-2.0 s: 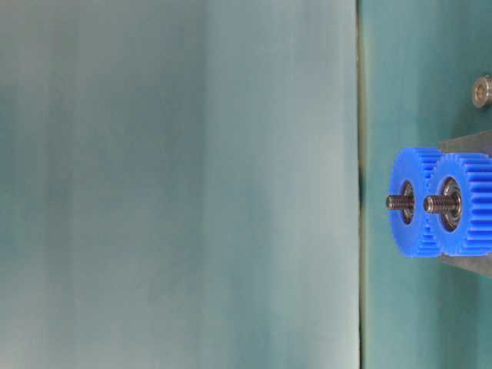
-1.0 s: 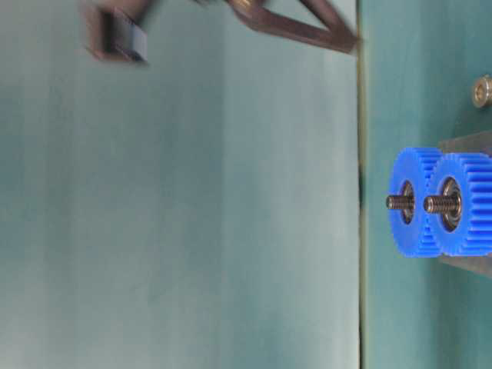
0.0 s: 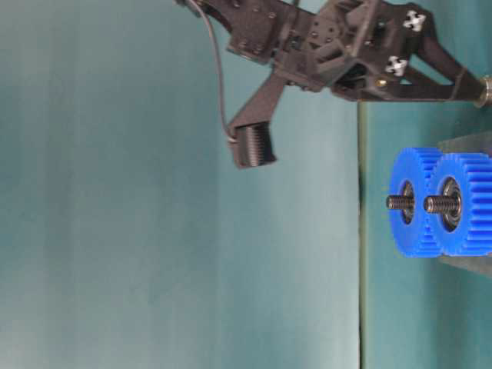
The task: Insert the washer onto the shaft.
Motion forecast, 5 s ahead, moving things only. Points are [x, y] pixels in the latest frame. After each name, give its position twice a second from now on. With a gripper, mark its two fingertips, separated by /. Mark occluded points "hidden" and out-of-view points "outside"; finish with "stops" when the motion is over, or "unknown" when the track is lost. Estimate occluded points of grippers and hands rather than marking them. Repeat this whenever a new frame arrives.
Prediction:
metal washer: [483, 91] [476, 90] [469, 88] [444, 113] [393, 176] [382, 205] [389, 207] [391, 204] [395, 202] [407, 202] [407, 202]
robot's right gripper: [479, 100]/[437, 103] outside/[461, 99] outside/[477, 95] [408, 114]/[394, 115] [360, 202]/[349, 198] [389, 210]/[376, 207] [394, 211]/[381, 208] [395, 207]/[381, 204] [399, 204]/[378, 200] [387, 194]/[360, 189] [377, 82]/[352, 90]

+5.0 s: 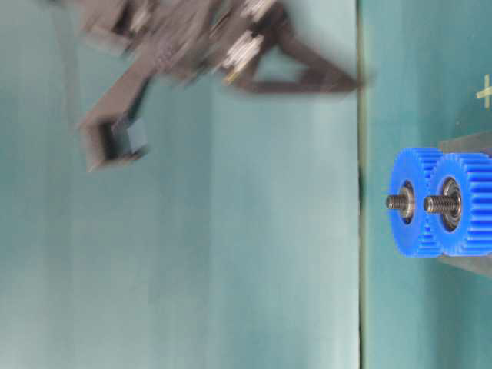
metal washer: hidden hidden hidden hidden [488, 69] [423, 132] [396, 190] [422, 200] [426, 200] [427, 204] [439, 204]
robot's right gripper: [374, 84]/[350, 91] outside/[480, 66] outside outside outside [399, 136]/[385, 137] [402, 206]/[387, 203] [429, 210]/[411, 207] [429, 213]/[412, 209] [431, 215]/[413, 212] [450, 216]/[430, 213]

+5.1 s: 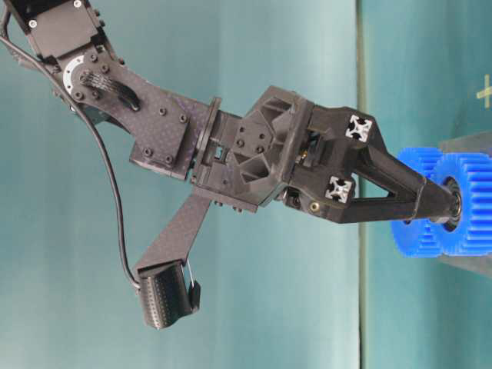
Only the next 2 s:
robot's right gripper: [450, 215]/[430, 213] [456, 221]/[410, 214] [354, 182]/[321, 184] [290, 96]/[268, 110] [274, 25]/[251, 45]

